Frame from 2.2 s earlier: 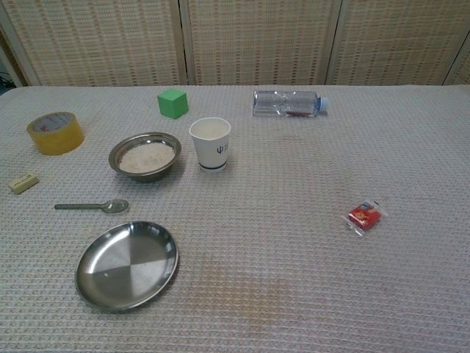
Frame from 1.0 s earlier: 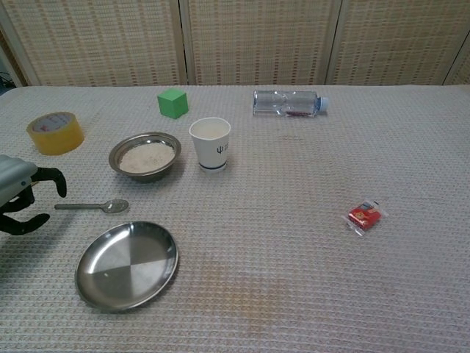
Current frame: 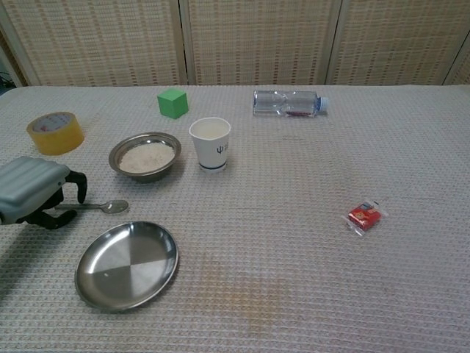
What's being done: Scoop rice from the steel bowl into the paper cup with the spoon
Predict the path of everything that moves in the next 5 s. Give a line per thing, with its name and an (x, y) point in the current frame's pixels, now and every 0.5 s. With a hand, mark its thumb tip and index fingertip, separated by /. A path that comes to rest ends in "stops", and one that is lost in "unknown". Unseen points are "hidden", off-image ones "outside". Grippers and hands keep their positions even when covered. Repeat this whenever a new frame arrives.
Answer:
clear plastic spoon: (94, 207) (93, 208) (88, 210) (85, 178) (91, 137) (108, 136) (119, 143) (126, 149) (129, 152) (129, 155) (125, 152)
grey robot hand with black fingers: (75, 213)/(81, 202) (76, 212)/(79, 204) (72, 212)/(75, 204) (67, 180)/(70, 172) (72, 136)/(74, 128) (85, 132)/(89, 125) (99, 139)/(104, 131) (109, 145)/(113, 137) (109, 147)/(114, 139) (108, 150)/(113, 143) (104, 150)/(108, 143)

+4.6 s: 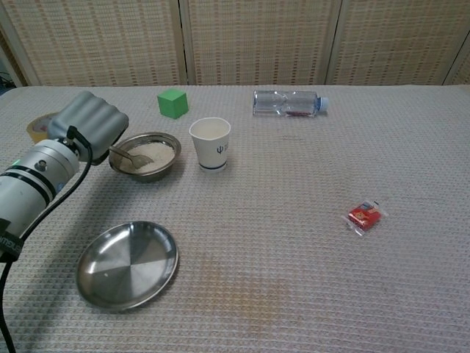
clear plastic spoon: (128, 155) (124, 151) (118, 144) (127, 129) (150, 115) (170, 113) (180, 114) (185, 115) (195, 117) (203, 118) (201, 116)
grey robot hand with black fingers: (106, 152)/(111, 145) (104, 149)/(107, 142) (98, 144)/(101, 137) (106, 129)/(109, 122) (127, 114)/(129, 107) (146, 111)/(148, 104) (156, 109)/(159, 103) (163, 109)/(167, 101) (175, 108)/(181, 101) (184, 107)/(190, 100) (182, 105)/(188, 98)

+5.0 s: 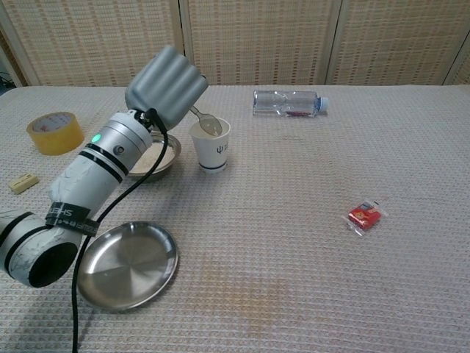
clear plastic spoon: (201, 116) (201, 114) (200, 118) (200, 120) (196, 119) (193, 105) (192, 78) (168, 97) (127, 186) (117, 249) (138, 260)
grey robot hand with black fingers: (182, 105)/(188, 98) (182, 103)/(188, 96) (182, 107)/(189, 100) (184, 107)/(190, 101) (181, 106)/(188, 100) (177, 92)/(185, 85) (170, 66)/(177, 59) (145, 90)/(150, 81) (103, 177)/(110, 169) (93, 239)/(101, 231) (115, 250)/(121, 241)

